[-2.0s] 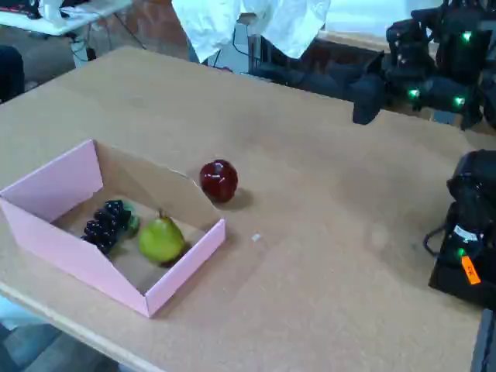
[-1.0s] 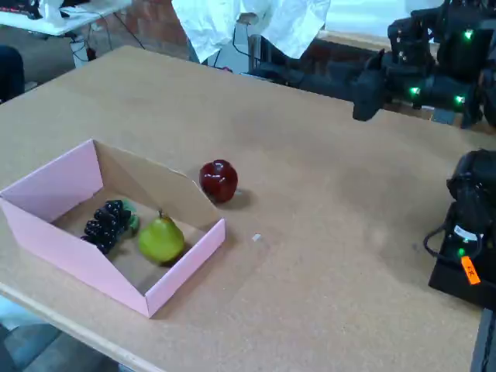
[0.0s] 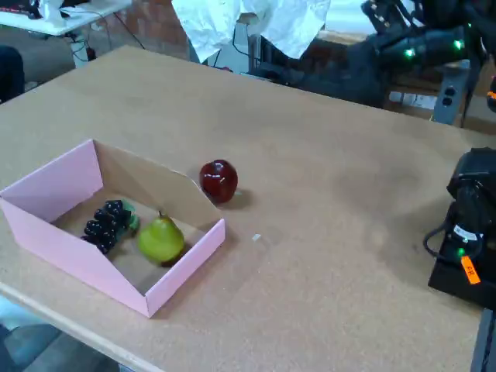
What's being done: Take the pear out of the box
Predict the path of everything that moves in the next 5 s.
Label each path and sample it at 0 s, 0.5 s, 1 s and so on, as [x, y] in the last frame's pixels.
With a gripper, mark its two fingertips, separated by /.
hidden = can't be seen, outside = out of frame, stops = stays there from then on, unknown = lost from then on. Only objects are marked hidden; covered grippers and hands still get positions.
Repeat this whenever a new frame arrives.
gripper: [316, 78]/[316, 78] [286, 122]/[286, 122] [262, 143]/[262, 143] [229, 165]/[229, 165] [203, 180]/[203, 180] [179, 188]/[179, 188] [168, 191]/[168, 191] [158, 186]/[158, 186] [159, 210]/[159, 210] [161, 210]/[161, 209] [169, 219]/[170, 202]

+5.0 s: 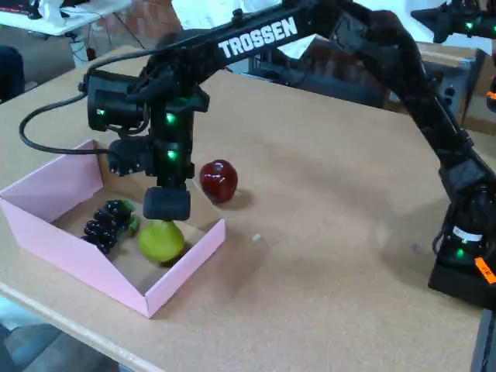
gripper: [169, 219]/[170, 202] [165, 222]/[165, 197] [157, 222]/[156, 192] [161, 228]/[162, 197] [161, 235]/[162, 204] [155, 236]/[156, 205] [160, 241]/[161, 211] [160, 243]/[161, 213] [159, 238]/[159, 217] [158, 238]/[160, 217] [155, 225]/[156, 204]

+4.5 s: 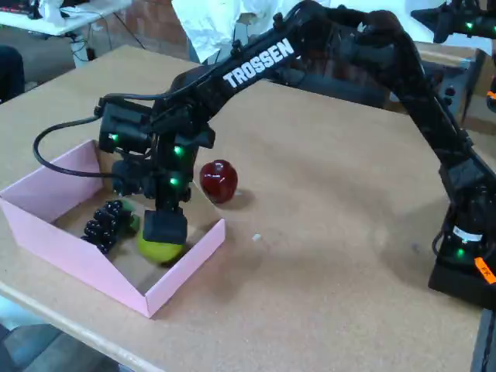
green pear: [160, 239] [167, 231] [173, 222] [184, 217] [207, 227] [251, 244] [269, 267] [274, 276] [274, 279] stops
gripper: [158, 238]/[160, 217] [155, 225]/[156, 204] [164, 209]/[166, 187] [178, 213]/[179, 190] [199, 220]/[200, 197] [248, 239]/[249, 216] [267, 263]/[267, 240] [273, 273]/[273, 249] [273, 276]/[273, 253] stops

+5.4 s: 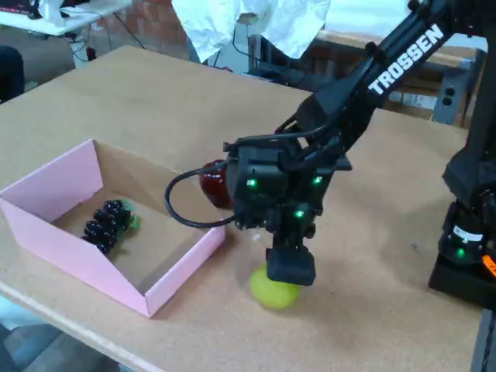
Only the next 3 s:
gripper: [274, 282]/[274, 254] [275, 285]/[274, 252] [272, 268]/[272, 234] [282, 234]/[280, 201] [292, 203]/[291, 194] [302, 195]/[302, 195] [300, 195]/[300, 195]

